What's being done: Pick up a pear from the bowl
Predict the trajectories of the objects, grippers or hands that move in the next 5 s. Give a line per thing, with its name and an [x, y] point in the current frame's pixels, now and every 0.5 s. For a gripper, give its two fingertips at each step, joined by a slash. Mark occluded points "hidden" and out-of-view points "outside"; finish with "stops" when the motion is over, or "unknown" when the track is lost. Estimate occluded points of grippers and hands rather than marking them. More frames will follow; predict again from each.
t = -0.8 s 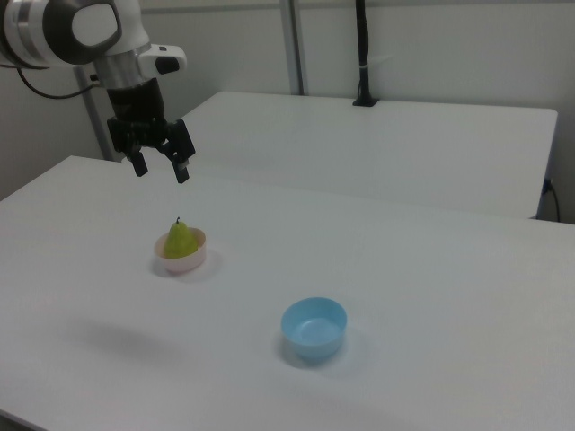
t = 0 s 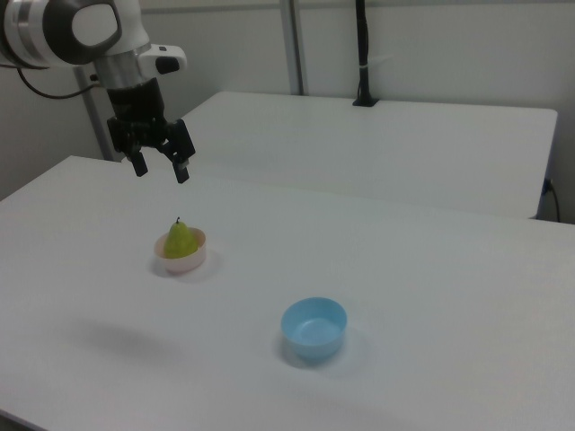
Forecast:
black two-finger gripper: [142, 174]/[182, 181] [142, 174]/[182, 181] [142, 174]/[182, 181] [142, 174]/[182, 181] [142, 174]/[182, 181] [143, 176]/[183, 182] [144, 179]/[186, 184] [146, 183]/[188, 186] [146, 190]/[188, 192] [148, 201]/[189, 202] [152, 211]/[192, 213]

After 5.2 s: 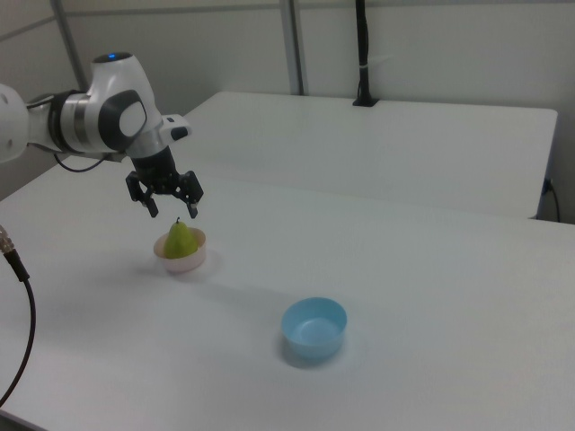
green pear: [180, 242] [180, 242] [180, 242] [180, 241] [180, 232] [180, 224] [185, 217] [226, 223] [255, 231] [261, 241] [268, 251]
black two-finger gripper: [155, 215]/[194, 217] [158, 230]/[195, 231] [161, 238]/[195, 239] [164, 245]/[195, 246] [164, 237]/[194, 237] [165, 228]/[194, 229] [171, 222]/[198, 223] [212, 228]/[240, 230] [238, 230]/[267, 233] [235, 227]/[269, 230] [232, 223]/[270, 226]

